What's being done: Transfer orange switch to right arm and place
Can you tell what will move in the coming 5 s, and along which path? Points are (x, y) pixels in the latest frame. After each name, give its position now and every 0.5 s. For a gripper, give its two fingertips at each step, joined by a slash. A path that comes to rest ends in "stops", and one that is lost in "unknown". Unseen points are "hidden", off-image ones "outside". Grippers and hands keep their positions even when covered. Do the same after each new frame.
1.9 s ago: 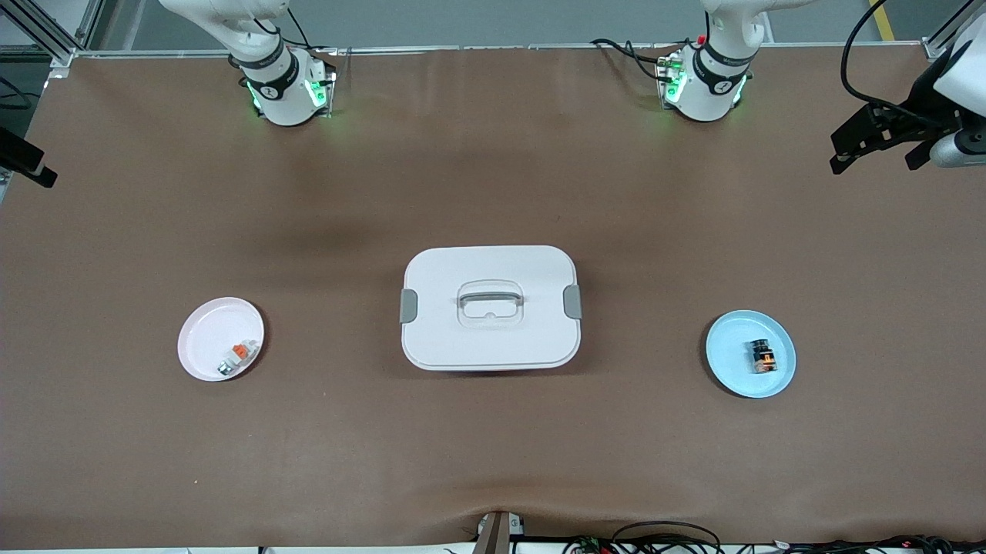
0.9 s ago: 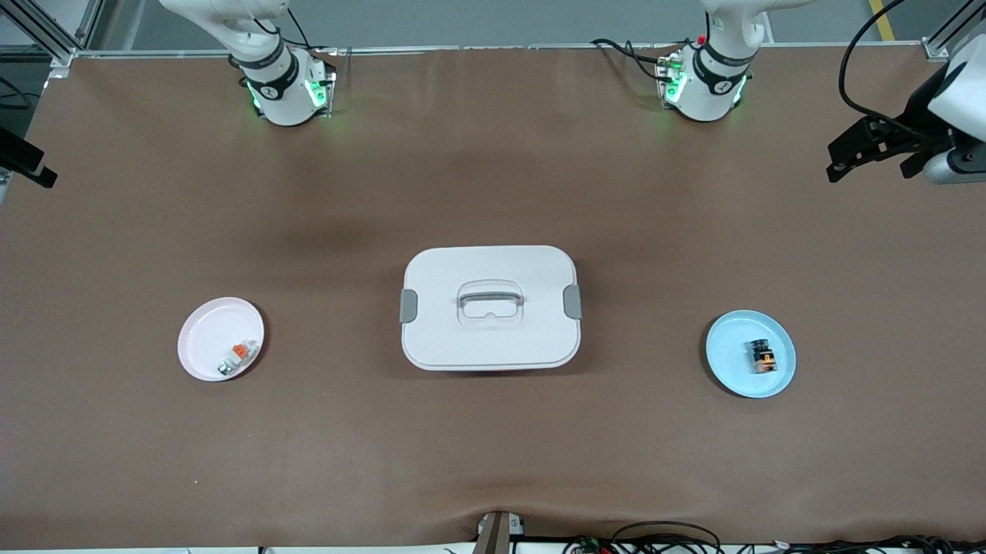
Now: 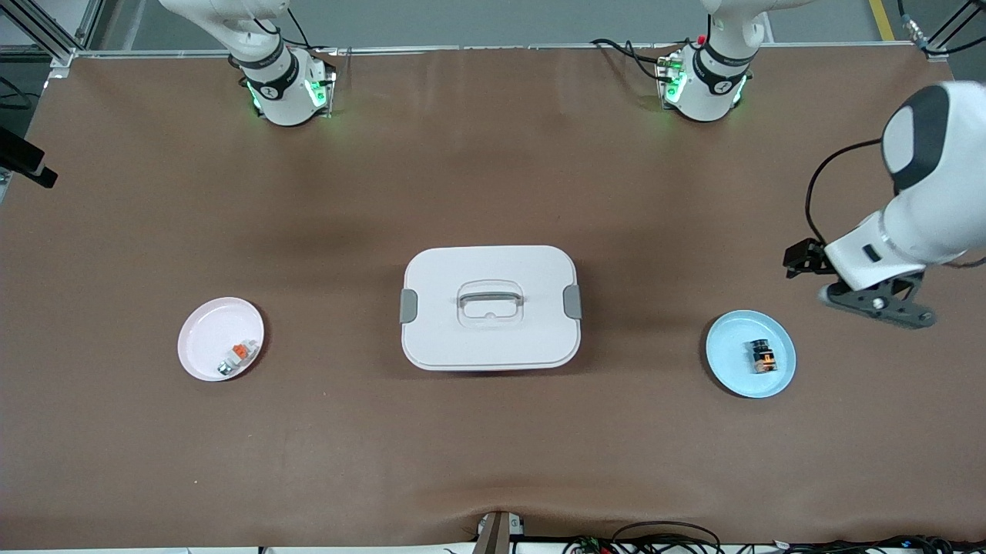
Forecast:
black and orange switch: (763, 356) (763, 356) (763, 356) (763, 356) (763, 356) (763, 356) (763, 356) (763, 356) (763, 356) (768, 364) (734, 363)
robot's left gripper: (791, 274)/(848, 291) (796, 313)/(837, 348) (788, 334)/(814, 376) (781, 337)/(796, 380) (776, 341)/(788, 384) (771, 340)/(783, 382) (763, 337)/(774, 379) (759, 338)/(771, 379) (757, 347)/(765, 377) (762, 356)/(772, 388) (735, 350)/(746, 386)

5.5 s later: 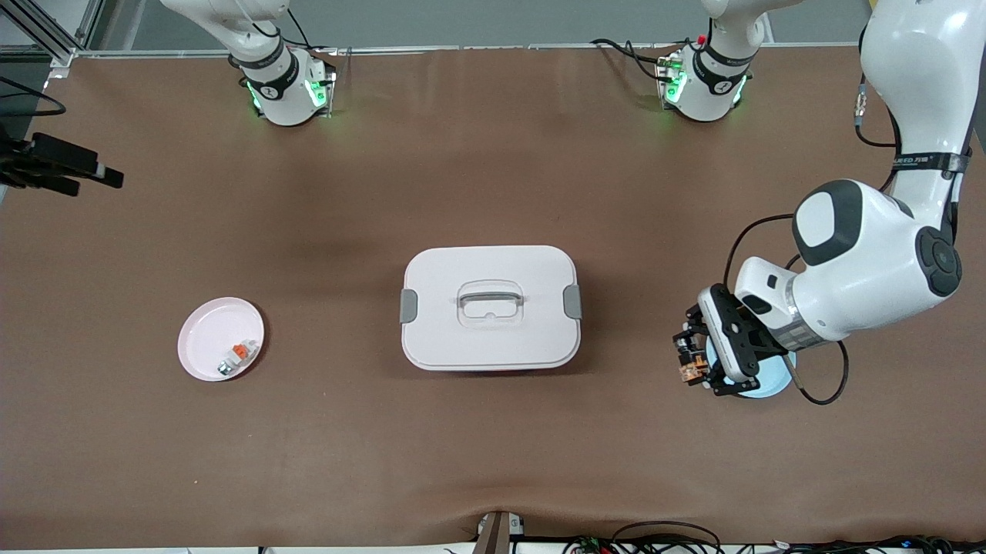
black and orange switch: (689, 359) (606, 312) (524, 265) (463, 226) (442, 215) (440, 223) stops
robot's left gripper: (676, 342)/(691, 382) (585, 300)/(596, 344) (508, 246)/(514, 289) (447, 196)/(451, 237) (435, 191)/(439, 232) (431, 199)/(435, 240) (427, 205)/(432, 245) stops
robot's right gripper: (80, 189)/(122, 182) (168, 212)/(198, 193) (227, 223)/(254, 196) (245, 229)/(269, 203) (306, 239)/(330, 220) (358, 231)/(385, 216) (399, 224)/(430, 208) (413, 225)/(445, 210) (417, 227)/(450, 213) (428, 228)/(460, 214) (440, 228)/(456, 220)

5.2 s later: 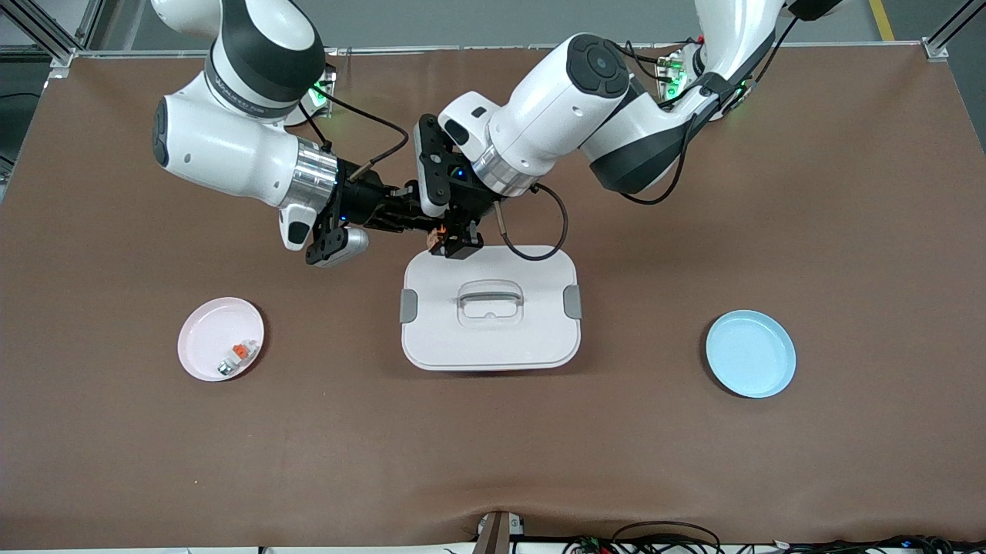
black and orange switch: (437, 231) (437, 231) (437, 231) (419, 238) (385, 251) (351, 265) (309, 279) (258, 296) (207, 312) (209, 320) (220, 324)
robot's left gripper: (428, 212)/(433, 251) (428, 212)/(433, 252) (428, 212)/(433, 252) (425, 199)/(432, 251) (429, 195)/(436, 248) (437, 192)/(448, 245) (520, 232)/(543, 284) (633, 277)/(675, 319) (812, 312)/(876, 347) (848, 293)/(920, 318) (875, 245)/(947, 254)
robot's right gripper: (440, 228)/(456, 220) (440, 228)/(456, 220) (440, 228)/(456, 221) (442, 230)/(458, 223) (440, 232)/(456, 221) (367, 264)/(383, 246) (270, 297)/(283, 276) (219, 318)/(229, 296) (195, 324)/(204, 305) (198, 331)/(206, 313) (209, 335)/(218, 318)

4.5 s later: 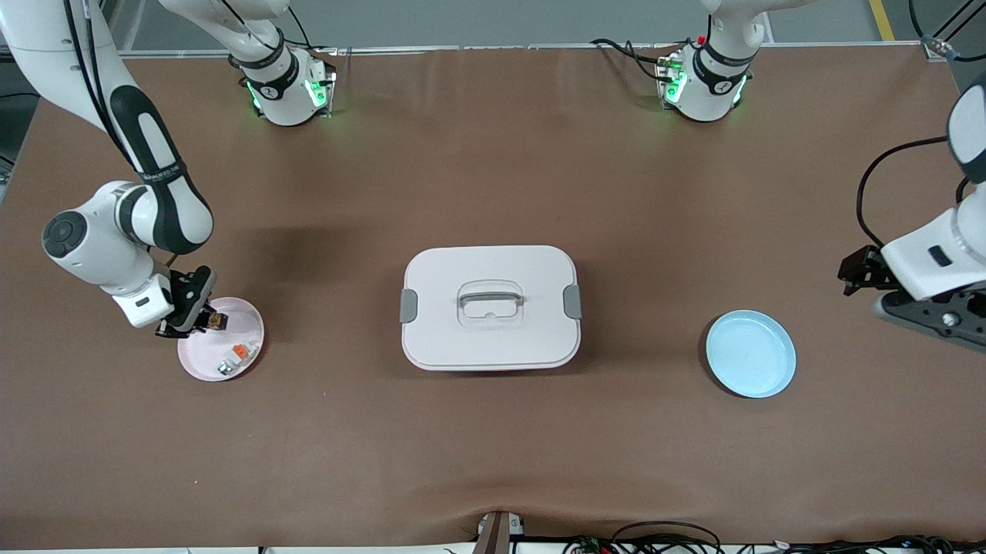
robot's left gripper: (849, 291)/(921, 314) (877, 244)/(949, 251) (909, 234)/(980, 235) (893, 225)/(965, 226) (884, 188)/(956, 187) (890, 183)/(962, 180) (909, 178)/(984, 176) (911, 174)/outside (904, 173)/(980, 172) (897, 168)/(972, 168) (860, 165)/(932, 165)
robot's right gripper: (199, 331)/(207, 313) (210, 335)/(219, 318) (210, 338)/(224, 315) (211, 346)/(229, 308) (194, 341)/(220, 304) (126, 317)/(170, 290) (84, 302)/(140, 291) (48, 270)/(108, 269) (30, 240)/(93, 238) (26, 222)/(89, 220) (26, 232)/(89, 230)

